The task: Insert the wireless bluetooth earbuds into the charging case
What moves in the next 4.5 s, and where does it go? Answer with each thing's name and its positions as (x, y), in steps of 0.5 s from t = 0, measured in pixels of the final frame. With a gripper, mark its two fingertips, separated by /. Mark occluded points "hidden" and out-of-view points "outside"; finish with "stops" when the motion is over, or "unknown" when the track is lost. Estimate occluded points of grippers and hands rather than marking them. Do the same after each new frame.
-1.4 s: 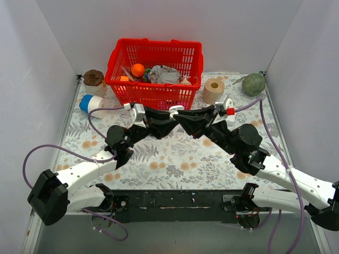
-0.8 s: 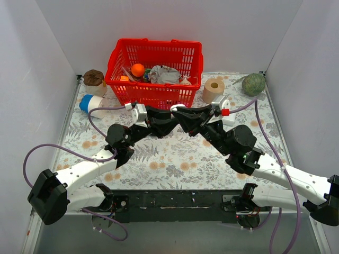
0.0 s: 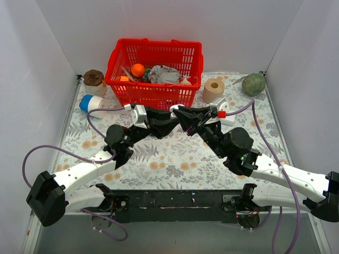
white earbud charging case: (176, 111) (177, 111) (177, 111) (176, 110) (173, 115) (170, 129) (169, 134) (167, 129) (161, 134) (163, 147)
robot's left gripper: (180, 113)/(182, 118) (180, 113)/(182, 119) (180, 114)/(182, 119) (180, 113)/(182, 118) (175, 114)/(178, 119) (173, 135)/(174, 141) (171, 136)/(173, 142) (168, 126)/(171, 130) (163, 143)/(166, 142) (164, 148)/(168, 147)
robot's right gripper: (175, 108)/(177, 106) (174, 109)/(176, 107) (175, 109)/(177, 108) (173, 110)/(182, 106) (188, 94)/(198, 90) (174, 106)/(174, 106) (170, 125)/(170, 125) (184, 128)/(184, 128) (200, 155)/(200, 155) (199, 156)/(199, 156)

